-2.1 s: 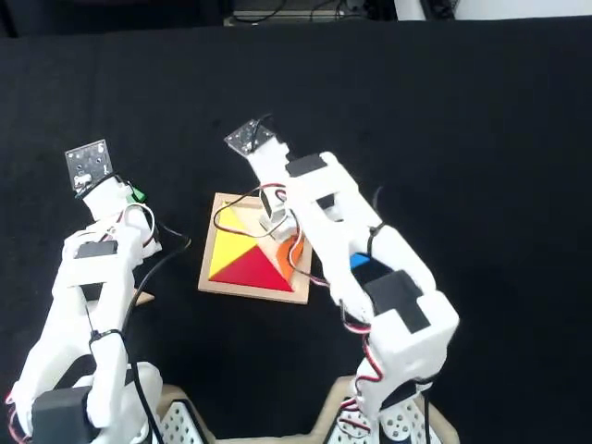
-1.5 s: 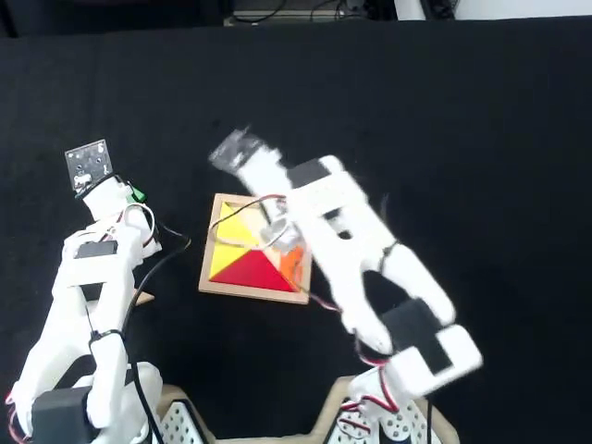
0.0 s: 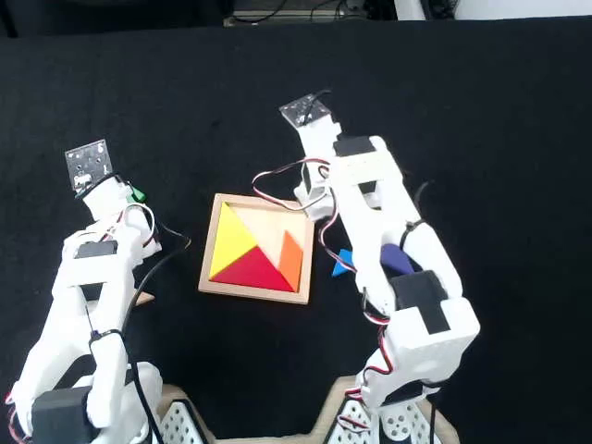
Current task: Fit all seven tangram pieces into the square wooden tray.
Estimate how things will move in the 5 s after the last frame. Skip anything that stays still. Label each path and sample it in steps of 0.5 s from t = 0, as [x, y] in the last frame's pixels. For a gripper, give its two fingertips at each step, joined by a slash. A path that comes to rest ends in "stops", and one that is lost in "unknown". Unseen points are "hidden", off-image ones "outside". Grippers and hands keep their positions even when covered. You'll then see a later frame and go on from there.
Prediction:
square wooden tray: [257, 248] [259, 247] [261, 247] [260, 248] [267, 247] stops
large red triangle: [253, 272] [255, 272] [257, 272] [260, 272] [266, 273] stops
orange parallelogram: [290, 261] [291, 259] [292, 257] [293, 253] [302, 256] stops
right gripper: [319, 217]/[326, 214] [307, 221]/[313, 218] [297, 224]/[304, 222] [300, 222]/[306, 219] [308, 222]/[314, 219] [397, 220]/[404, 217] [440, 249]/[448, 246] [429, 265]/[437, 263] [410, 272]/[417, 267] [405, 272]/[410, 266] [397, 266]/[403, 260]

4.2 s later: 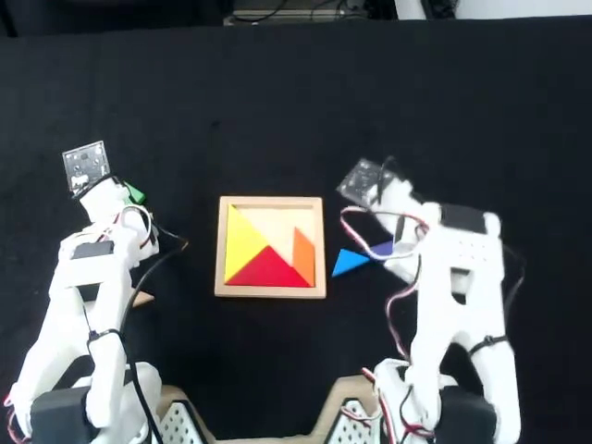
purple triangle: [392, 254] [388, 255] [385, 255] [383, 231] [377, 216] [369, 211] stops
right gripper: [409, 276]/[414, 269] [402, 270]/[407, 263] [395, 264]/[400, 257] [398, 245]/[404, 240] [392, 234]/[398, 229] [379, 231]/[386, 227] [370, 228]/[378, 223] [363, 216]/[371, 214] [358, 213]/[371, 210] [357, 209]/[375, 203] [358, 211]/[379, 200]

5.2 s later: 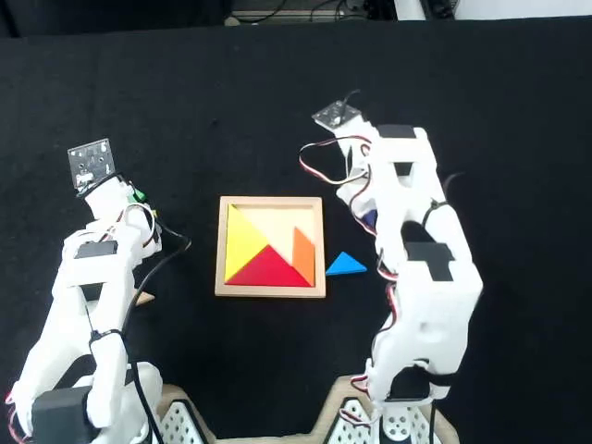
purple triangle: [369, 211] [369, 209] [365, 201] [358, 196] [351, 194] [345, 193] [345, 194] [344, 194] [344, 194] [348, 196] [351, 192]
right gripper: [359, 213]/[380, 200] [359, 211]/[379, 195] [361, 208]/[375, 192] [360, 205]/[371, 190] [360, 203]/[368, 186] [359, 201]/[364, 181] [349, 203]/[352, 180] [347, 202]/[351, 181] [347, 202]/[351, 182] [351, 203]/[354, 184] [354, 199]/[358, 180]

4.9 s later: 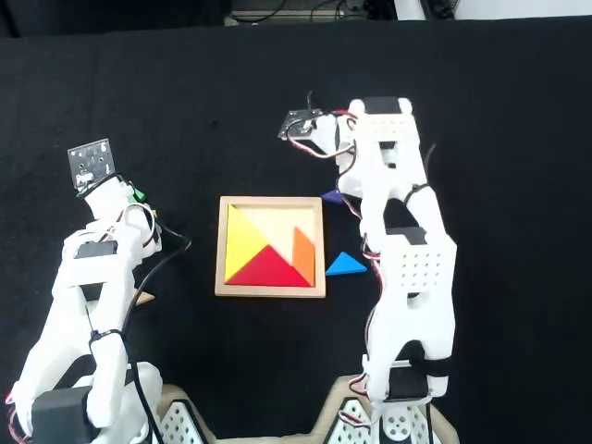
square wooden tray: [271, 246] [271, 246] [271, 246] [271, 246] [271, 246] [271, 247] [271, 254] [277, 266] stops
large yellow triangle: [240, 244] [240, 244] [240, 244] [240, 244] [240, 244] [240, 244] [241, 250] [247, 258] stops
large red triangle: [268, 272] [268, 272] [268, 272] [268, 272] [268, 272] [268, 272] [268, 279] [269, 291] stops
orange parallelogram: [303, 256] [303, 256] [303, 256] [303, 256] [303, 256] [303, 257] [304, 265] [307, 282] stops
purple triangle: [350, 197] [357, 172] [340, 203] [312, 208] [299, 208] [296, 210] [297, 218] [304, 232] [295, 239] stops
right gripper: [352, 204]/[356, 185] [360, 179]/[364, 160] [339, 211]/[347, 192] [310, 217]/[320, 197] [296, 216]/[307, 198] [293, 218]/[305, 200] [295, 226]/[307, 208] [305, 243]/[317, 224] [310, 250]/[321, 231] [304, 232]/[314, 221] [302, 238]/[310, 229]

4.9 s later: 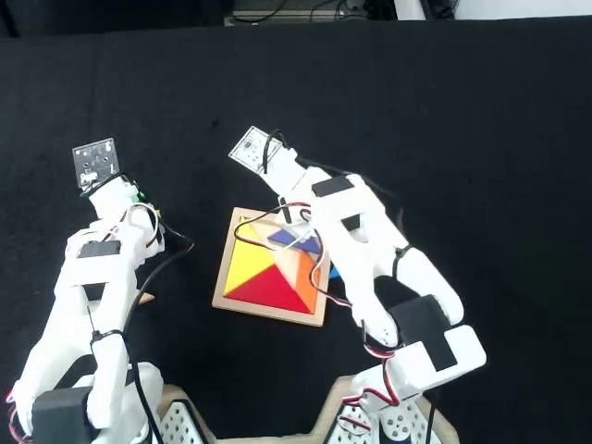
purple triangle: [295, 239] [305, 244] [309, 246] hidden [314, 246] [314, 246] [316, 248] [318, 248] [318, 248] [314, 246] hidden
right gripper: [301, 237]/[309, 228] [309, 244]/[316, 237] [307, 256]/[313, 250] [298, 265]/[304, 258] [301, 263]/[307, 256] [307, 262]/[313, 256] [311, 262]/[316, 255] [323, 258]/[328, 252] [333, 258]/[339, 253] [330, 251]/[336, 245] [312, 256]/[317, 250]

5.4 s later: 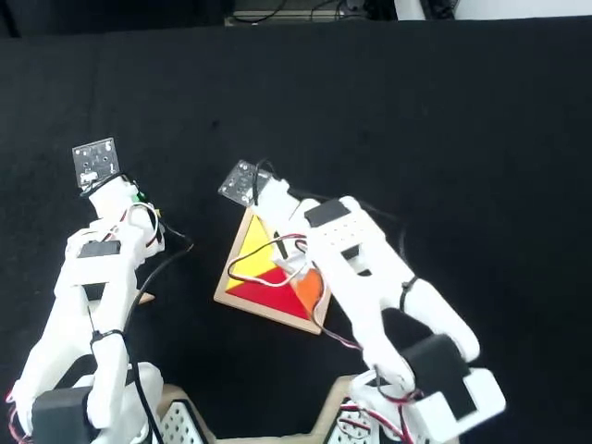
square wooden tray: [282, 268] [289, 272] [292, 272] [292, 272] [283, 273] [278, 273] [272, 277] [267, 280] stops
large yellow triangle: [254, 257] [260, 261] [265, 259] [265, 259] [254, 265] [248, 268] [242, 275] [237, 281] stops
large red triangle: [272, 292] [278, 295] [283, 295] [283, 295] [277, 298] [274, 300] [271, 303] stops
orange parallelogram: [310, 288] [317, 291] [322, 291] [322, 291] [315, 288] [311, 286] [307, 286] stops
purple triangle: hidden hidden [330, 251] [330, 251] [317, 247] [309, 245] [301, 246] [293, 247] stops
left gripper: [157, 215]/[152, 217] [157, 215]/[152, 217] [157, 215]/[152, 217] [157, 215]/[152, 217] [169, 216]/[163, 219] [176, 217]/[170, 219] [160, 217]/[155, 220] [133, 204]/[124, 208] [123, 228]/[102, 223] [131, 302]/[106, 278] [126, 321]/[106, 290]
right gripper: [292, 270]/[298, 264] [306, 287]/[312, 280] [335, 273]/[340, 267] [361, 253]/[367, 248] [341, 242]/[348, 237] [333, 238]/[339, 234] [331, 238]/[337, 233] [339, 237]/[346, 233] [365, 238]/[372, 235] [371, 236]/[378, 233] [371, 236]/[378, 233]

